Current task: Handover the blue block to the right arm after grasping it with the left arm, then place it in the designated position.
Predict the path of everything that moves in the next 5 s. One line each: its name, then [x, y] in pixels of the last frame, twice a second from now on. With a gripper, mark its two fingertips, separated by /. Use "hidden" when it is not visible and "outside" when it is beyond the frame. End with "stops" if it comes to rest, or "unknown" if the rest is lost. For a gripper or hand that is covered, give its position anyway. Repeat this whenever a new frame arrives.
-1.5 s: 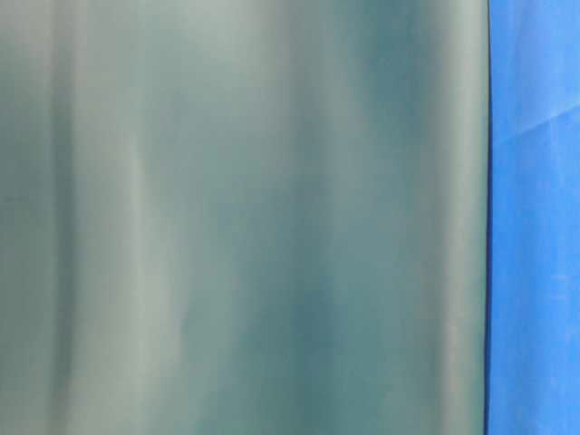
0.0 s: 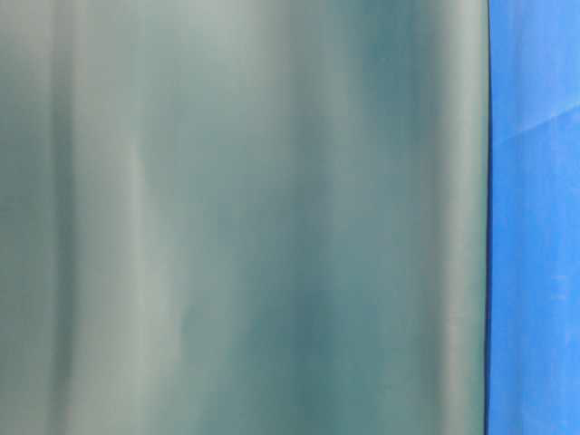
left gripper: outside outside outside [197, 173]/[219, 181] [267, 164]/[278, 166] [336, 154]/[337, 151] [377, 149]/[372, 141] [377, 149]/[372, 141] [405, 150]/[399, 143] [472, 153]/[464, 148] [538, 157]/[528, 153]

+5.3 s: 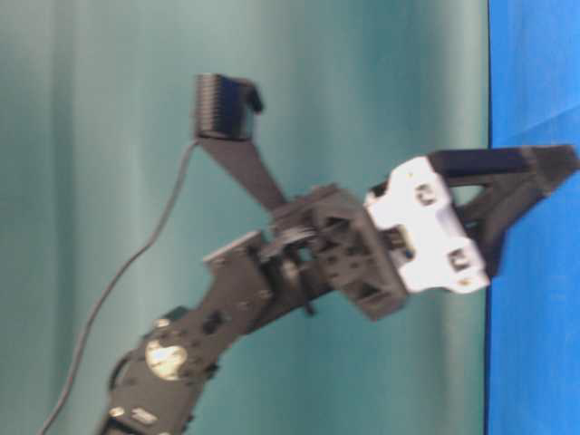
blue block: hidden hidden hidden hidden hidden [486, 173] [372, 189] [326, 193] stops
left gripper: [577, 159]/[566, 156] outside outside outside outside [531, 171]/[521, 171] [409, 187]/[402, 186] [362, 190]/[356, 186] stops

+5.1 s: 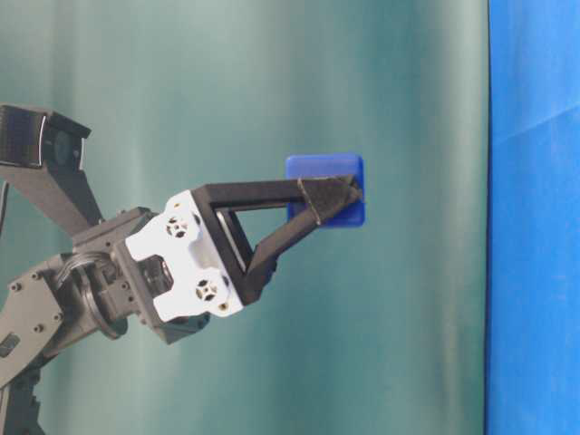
blue block: [325, 190] [260, 208] [194, 226] [129, 244] [127, 248] [124, 252] [122, 256] stops
left gripper: [361, 188]/[355, 184] [287, 199]/[290, 204] [213, 211]/[225, 224] [140, 222]/[159, 245] [137, 226]/[158, 247] [135, 229]/[156, 250] stops

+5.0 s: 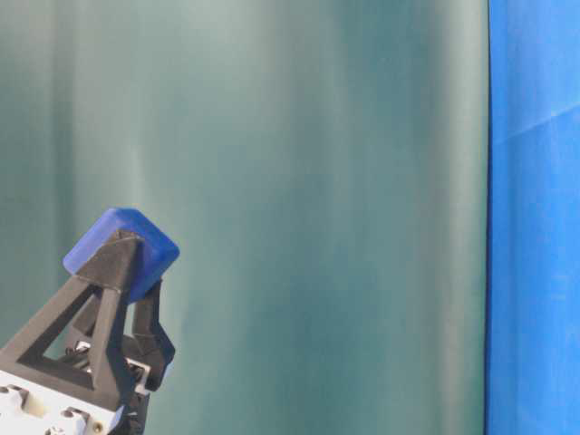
blue block: [121, 256] [121, 256] [121, 256] [123, 258] [125, 260] [125, 261] [125, 263] [127, 258] [136, 241] [121, 160] [100, 66]
left gripper: [132, 233]/[155, 253] [132, 233]/[155, 253] [132, 233]/[155, 253] [132, 233]/[155, 253] [132, 233]/[155, 254] [133, 233]/[156, 255] [134, 234]/[157, 255] [128, 233]/[153, 253] [112, 232]/[146, 246] [106, 245]/[144, 249] [106, 261]/[144, 256]
right gripper: outside outside [91, 137]/[198, 121] [82, 217]/[197, 206] [73, 295]/[196, 289] [75, 297]/[190, 291] [78, 299]/[185, 292] [79, 294]/[185, 287] [84, 278]/[192, 268] [76, 203]/[178, 186] [66, 117]/[153, 93]

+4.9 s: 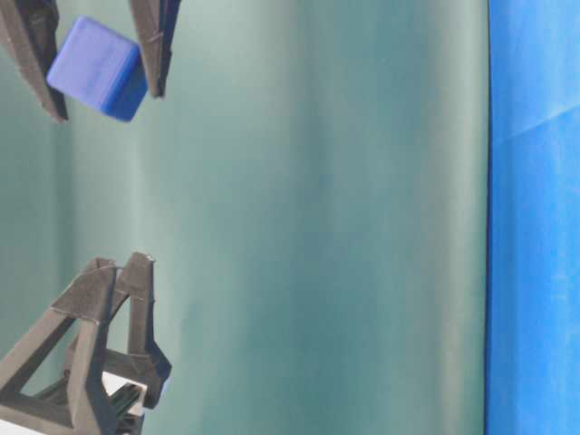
blue block: [100, 69] [100, 59] [100, 48] [99, 37] [97, 28] [101, 27] [102, 27] [146, 12] [192, 1] [221, 0] [315, 40]
right gripper: [63, 120]/[159, 96] [76, 109]/[134, 82] [89, 98]/[109, 68] [100, 85]/[86, 53] [103, 77]/[81, 44] [106, 76]/[85, 43] [107, 76]/[86, 43] [155, 60]/[137, 25] [210, 36]/[194, 5] [239, 35]/[227, 2] [324, 85]/[332, 54]

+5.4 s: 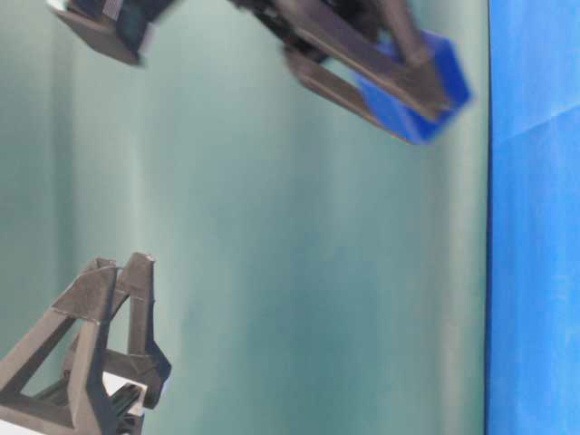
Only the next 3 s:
blue block: [412, 88] [574, 149] hidden hidden hidden hidden hidden
right gripper: [415, 140]/[443, 114] [575, 193]/[578, 179] [578, 209]/[578, 197] [578, 215]/[578, 203] [578, 210]/[578, 208] [529, 193]/[535, 191] [432, 164]/[449, 154]

